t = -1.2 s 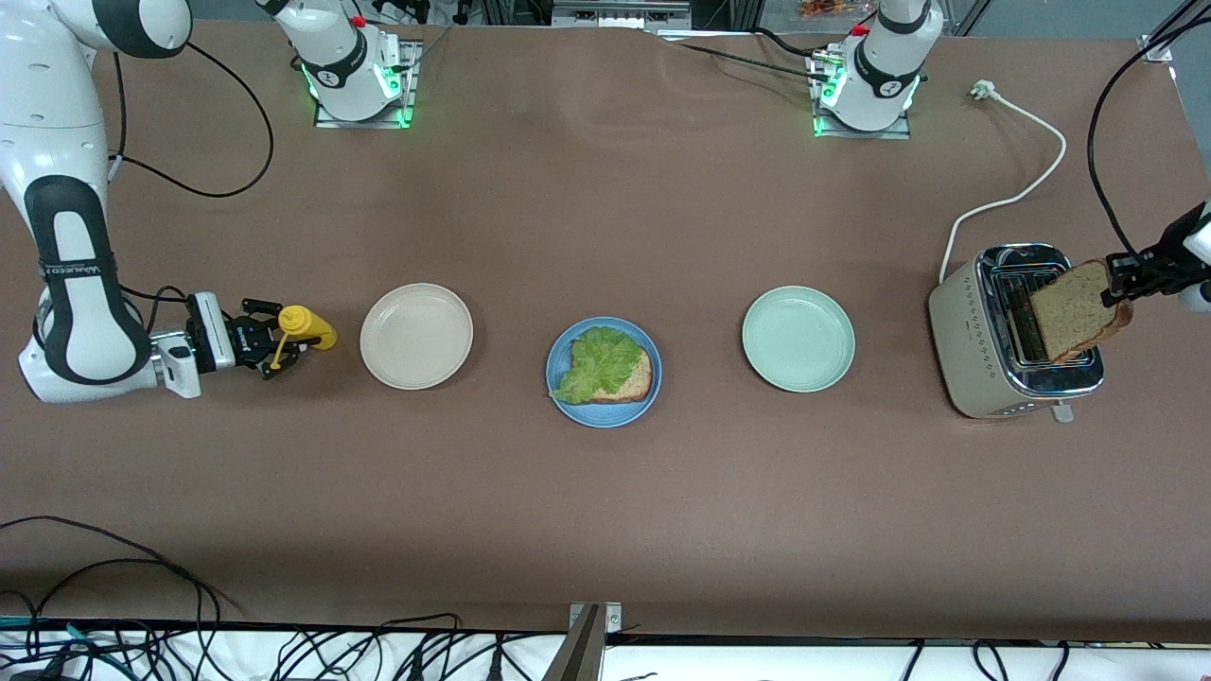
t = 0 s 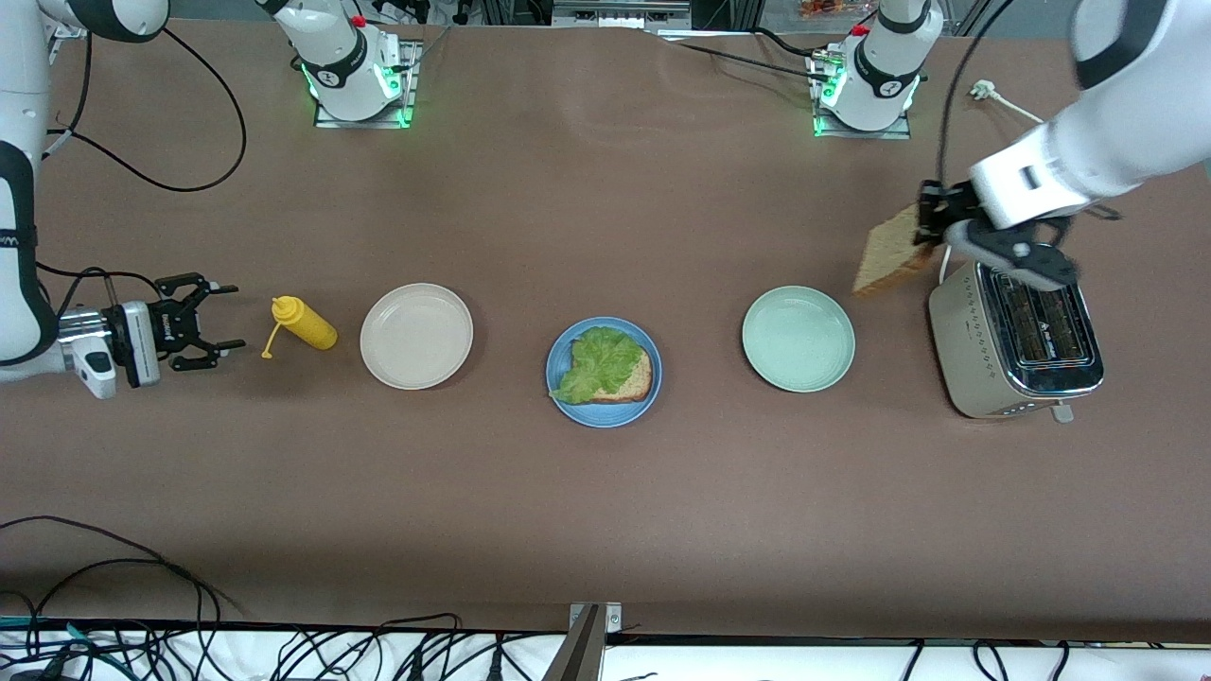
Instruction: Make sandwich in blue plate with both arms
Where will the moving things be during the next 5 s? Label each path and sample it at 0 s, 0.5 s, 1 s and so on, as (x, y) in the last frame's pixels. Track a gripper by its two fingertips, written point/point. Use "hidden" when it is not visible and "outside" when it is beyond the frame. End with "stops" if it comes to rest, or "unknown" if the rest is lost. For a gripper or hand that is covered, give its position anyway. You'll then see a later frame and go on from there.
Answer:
slice of brown bread: (893, 252) (790, 281) (686, 310) (602, 336) (597, 351) (593, 364) (597, 368) (600, 371) stops
robot's left gripper: (921, 239)/(926, 241) (788, 259)/(794, 262) (674, 295)/(679, 297) (611, 331)/(615, 332) (606, 358)/(611, 359) (610, 364)/(615, 365) (615, 368)/(630, 371) (608, 359)/(651, 369) (647, 342)/(694, 356) (755, 306)/(817, 326) (877, 282)/(949, 299)
robot's right gripper: (245, 340)/(238, 290) (197, 317)/(204, 276) (151, 286)/(183, 267) (150, 265)/(205, 266) (85, 224)/(150, 232) (41, 177)/(113, 186) (58, 185)/(129, 194) (58, 191)/(130, 200) (53, 207)/(125, 216) (47, 217)/(121, 225) (43, 218)/(118, 227)

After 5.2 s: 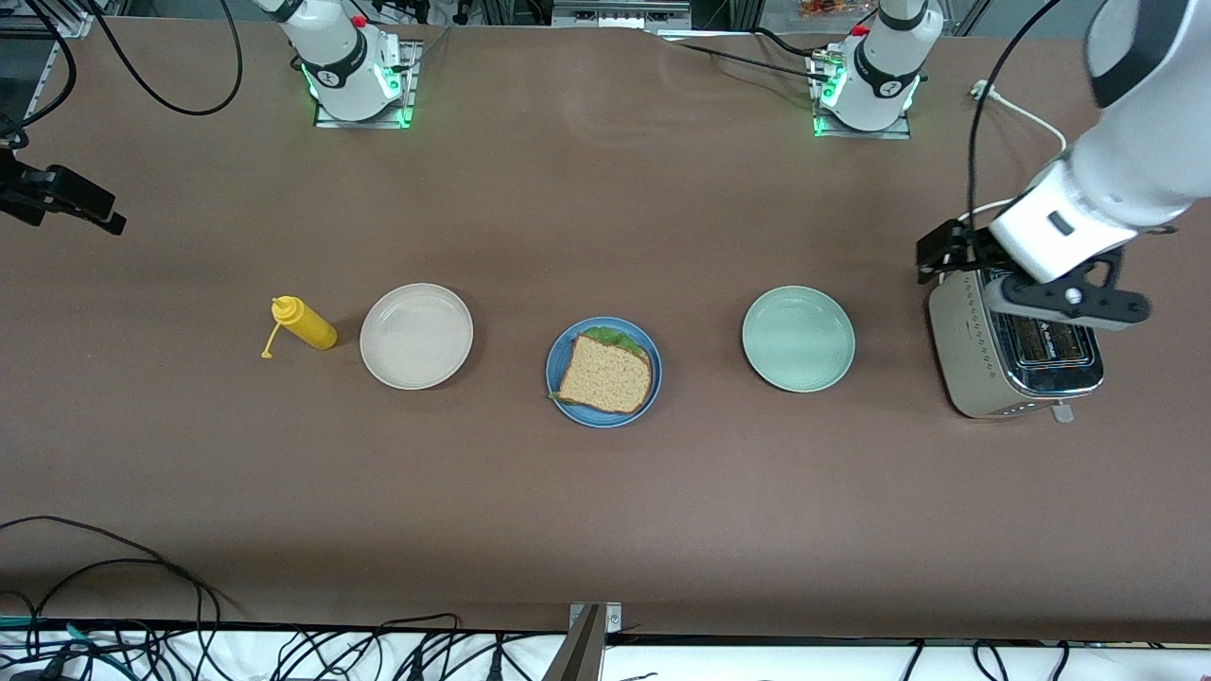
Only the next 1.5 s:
robot's left gripper: (926, 274)/(1002, 287) (1007, 233)/(1087, 248) (1030, 221)/(1110, 234) (1037, 223)/(1117, 236)

